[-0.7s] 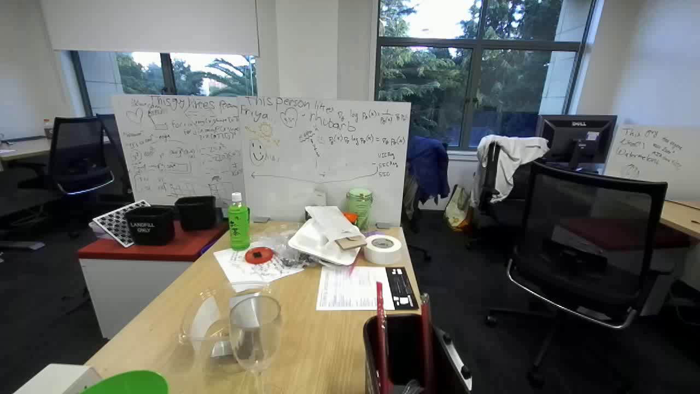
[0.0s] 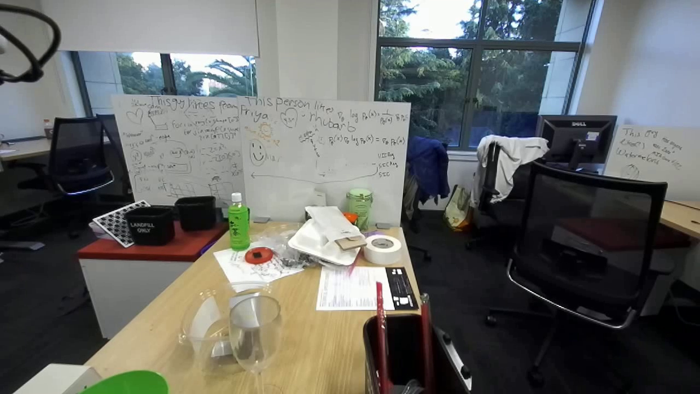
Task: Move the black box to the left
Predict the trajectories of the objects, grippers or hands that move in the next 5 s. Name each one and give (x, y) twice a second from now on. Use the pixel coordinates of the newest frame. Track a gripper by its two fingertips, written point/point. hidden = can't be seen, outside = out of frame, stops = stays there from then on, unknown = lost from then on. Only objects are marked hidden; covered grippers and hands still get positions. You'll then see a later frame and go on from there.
black robot gripper: outside outside outside outside outside (189, 282)/(212, 284) (213, 294)/(234, 291) (233, 295)/(252, 290) (241, 300)/(257, 296) (239, 302)/(246, 300) (237, 302)/(242, 300)

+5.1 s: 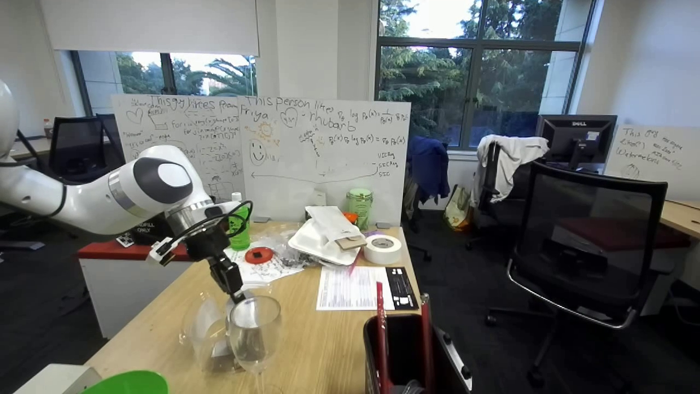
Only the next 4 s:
black cardboard box with open flap: (243, 326) (239, 300) (235, 274) (208, 250) (153, 262) (126, 295) (122, 316) (127, 326) (136, 334)
black robot gripper: (236, 302)/(242, 300) (233, 276)/(238, 274) (230, 250)/(235, 248) (205, 229)/(211, 227) (149, 239)/(155, 237) (124, 270)/(131, 266) (123, 289)/(130, 286) (123, 290)/(137, 288) (122, 283)/(147, 286)

